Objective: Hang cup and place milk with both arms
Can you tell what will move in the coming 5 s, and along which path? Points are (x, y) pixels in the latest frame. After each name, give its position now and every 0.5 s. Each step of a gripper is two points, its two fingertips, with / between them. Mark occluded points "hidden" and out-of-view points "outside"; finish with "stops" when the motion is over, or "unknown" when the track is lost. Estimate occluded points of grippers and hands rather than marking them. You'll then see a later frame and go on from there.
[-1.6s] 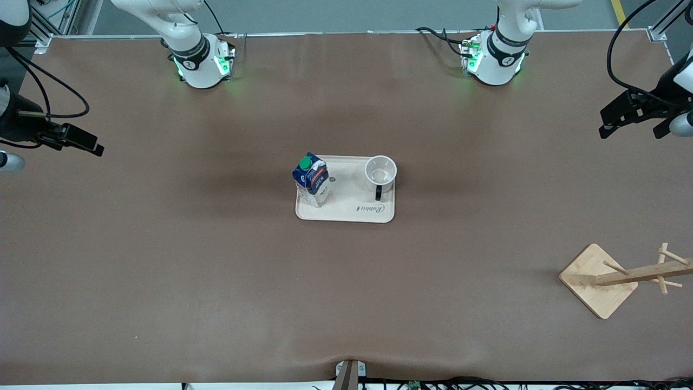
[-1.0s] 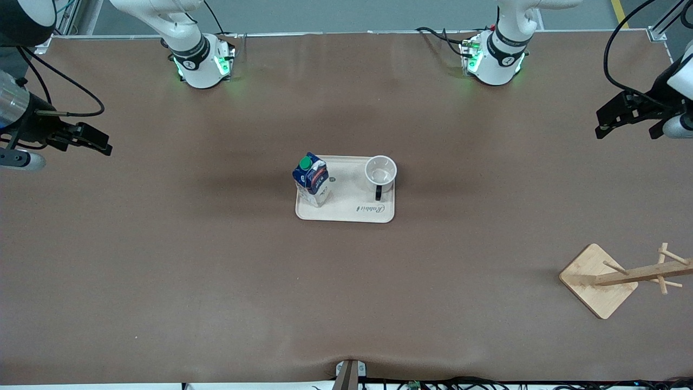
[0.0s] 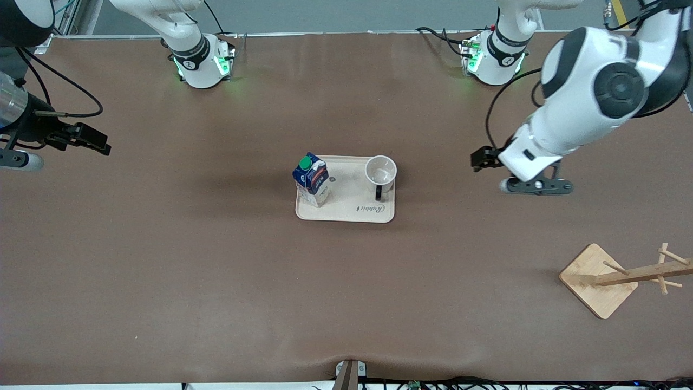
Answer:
white smiley mug: (380, 174) (380, 174) (380, 174) (378, 177) (376, 180) (382, 187) (425, 197) (500, 199) (564, 203) (605, 207) (627, 218)
robot's left gripper: (476, 168)/(512, 170) (415, 170)/(445, 169) (386, 176)/(410, 172) (380, 173)/(399, 170) (388, 173)/(391, 173) (388, 184)/(390, 183) (442, 196)/(444, 196) (522, 194)/(525, 194) (597, 201)/(600, 201) (632, 206)/(635, 207) (651, 220)/(654, 220)
robot's right gripper: (67, 147)/(107, 151) (67, 147)/(107, 151) (67, 147)/(108, 151) (67, 147)/(108, 151) (73, 147)/(116, 149) (82, 151)/(123, 153) (87, 167)/(129, 170) (132, 149)/(168, 156) (201, 156)/(232, 169) (269, 151)/(297, 168) (296, 151)/(321, 170)

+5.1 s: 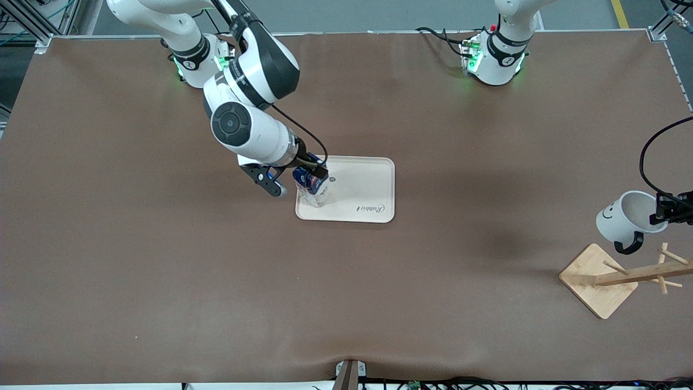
white smiley mug: (629, 219) (643, 220) (657, 221) (667, 224) (658, 253) (648, 270) (646, 262) (648, 253) stops
blue and white milk carton: (312, 179) (311, 180) (310, 182) (280, 180) (216, 182) (166, 187) (142, 191) (140, 192) (142, 192) stops
robot's left gripper: (652, 220)/(655, 221) (671, 227)/(674, 228) (684, 226)/(687, 227) outside (682, 229)/outside (674, 224)/outside (657, 187)/outside (646, 172)/(687, 165) (649, 164)/outside (652, 154)/outside (624, 137)/(675, 132)
robot's right gripper: (298, 150)/(322, 170) (298, 152)/(322, 171) (301, 166)/(315, 178) (275, 163)/(289, 174) (200, 170)/(217, 178) (147, 177)/(166, 182) (106, 183)/(124, 184) (117, 185)/(134, 187) (109, 183)/(139, 186) stops

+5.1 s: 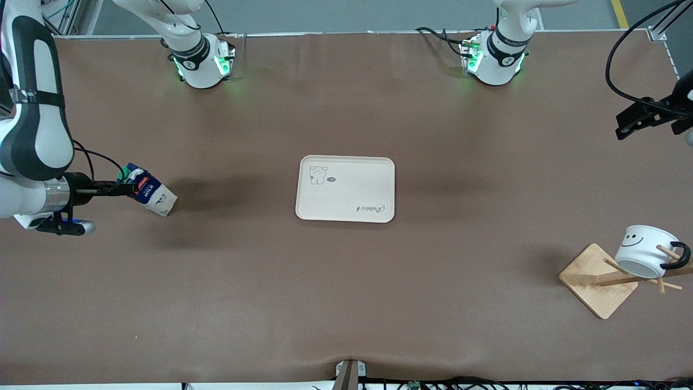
robot's left gripper: (621, 136)/(672, 131) (612, 126)/(662, 122) (605, 125)/(654, 122) (599, 125)/(645, 123) stops
robot's right gripper: (106, 184)/(136, 187) (62, 171)/(99, 172) (69, 147)/(106, 161) (62, 134)/(104, 134) (49, 129)/(91, 123) (21, 124)/(68, 117) (29, 137)/(76, 132) (35, 138)/(82, 133) stops

